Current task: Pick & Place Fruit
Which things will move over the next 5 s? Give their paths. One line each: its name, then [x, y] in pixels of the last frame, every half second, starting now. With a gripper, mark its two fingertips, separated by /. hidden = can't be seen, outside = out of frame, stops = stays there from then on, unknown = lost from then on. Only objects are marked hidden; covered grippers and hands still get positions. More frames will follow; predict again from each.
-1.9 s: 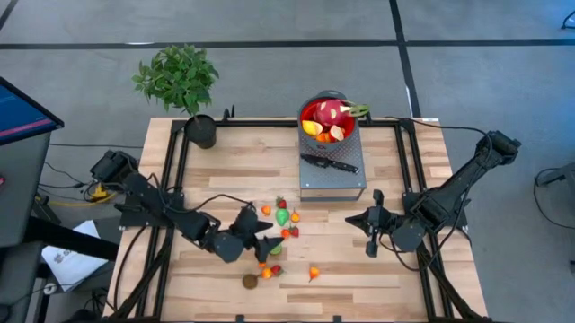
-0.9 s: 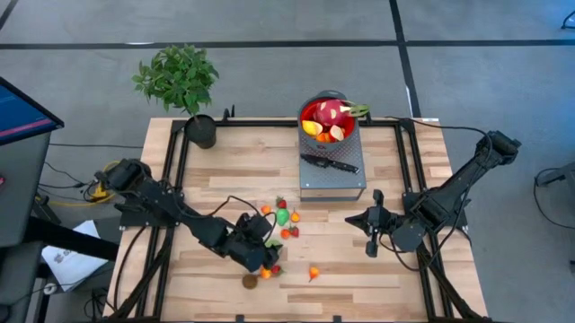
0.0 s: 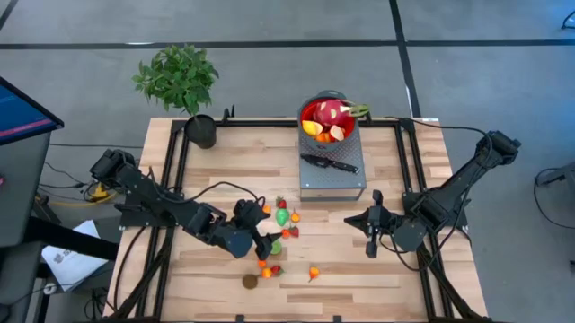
robot's left gripper: [271, 216]/[282, 233] [272, 220]/[282, 238] [274, 226]/[284, 243] [266, 233]/[276, 243] [269, 232]/[279, 241] [277, 248]/[283, 256] [282, 248]/[290, 260] [274, 239]/[283, 252] [264, 241]/[274, 252] [266, 236]/[276, 245] [270, 233]/[281, 241]

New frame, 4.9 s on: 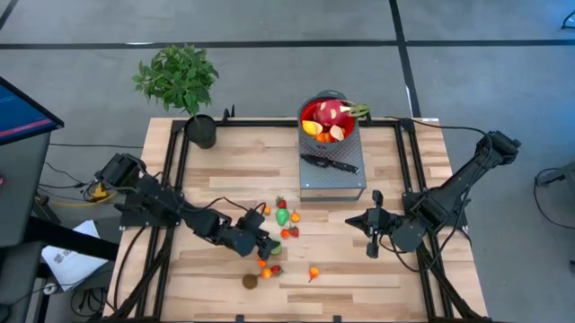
robot's left gripper: [270, 234]/[280, 243] [283, 233]/[292, 243] [294, 242]/[304, 255] [274, 239]/[286, 252] [266, 238]/[278, 251] [269, 237]/[281, 250] [270, 237]/[282, 249] [272, 237]/[284, 250] [274, 238]/[286, 251] [267, 240]/[280, 250] [269, 243]/[281, 254]

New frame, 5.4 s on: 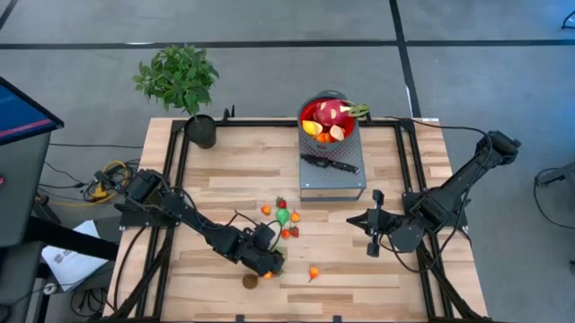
robot's left gripper: [270, 245]/[282, 255] [267, 244]/[279, 254] [268, 244]/[276, 251] [270, 246]/[275, 249] [277, 233]/[280, 237] [277, 232]/[281, 236] [278, 230]/[282, 234] [260, 225]/[264, 229] [234, 237]/[238, 239] [231, 239]/[236, 241] [223, 240]/[230, 244]

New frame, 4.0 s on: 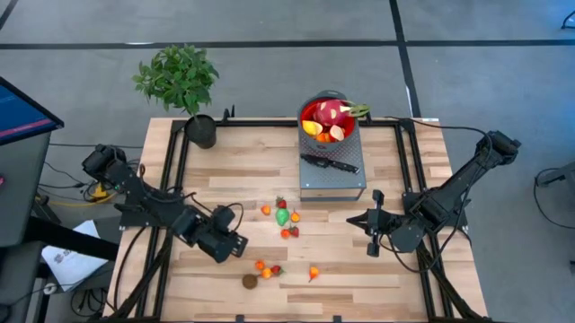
robot's left gripper: [234, 237]/[238, 239] [231, 239]/[236, 241] [223, 240]/[230, 244] [208, 239]/[227, 246] [211, 238]/[231, 246] [217, 237]/[236, 242] [217, 236]/[235, 241] [220, 238]/[234, 241] stops

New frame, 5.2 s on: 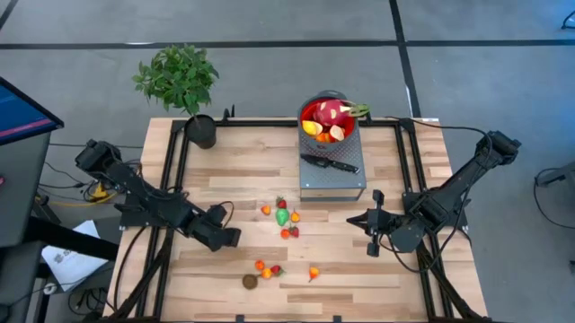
kiwi half: hidden hidden [253, 161] [269, 149] [293, 134] [313, 146] [307, 179] [316, 175] [315, 178] stops
robot's left gripper: [226, 238]/[237, 240] [246, 210]/[251, 213] [255, 163]/[259, 169] [268, 144]/[274, 152] [295, 130]/[303, 138] [312, 118]/[320, 126] [315, 119]/[318, 124] [303, 147]/[305, 150] [302, 159]/[303, 161] [289, 179]/[289, 179] [277, 192]/[277, 192]
robot's right gripper: [347, 220]/[347, 220] [348, 220]/[348, 220] [345, 212]/[345, 212] [342, 193]/[342, 193] [346, 188]/[346, 188] [346, 188]/[346, 188] [347, 190]/[347, 190] [348, 201]/[348, 201] stops

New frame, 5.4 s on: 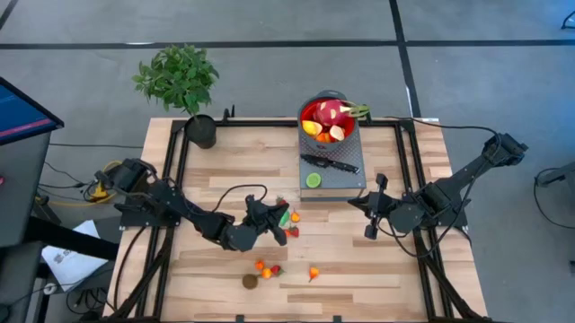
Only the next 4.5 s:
robot's left gripper: [289, 204]/[289, 204] [290, 204]/[290, 205] [292, 198]/[293, 198] [297, 194]/[301, 198] [296, 189]/[308, 202] [295, 188]/[308, 202] [296, 188]/[307, 205] [296, 181]/[307, 198] [299, 183]/[310, 199] [302, 176]/[312, 192]

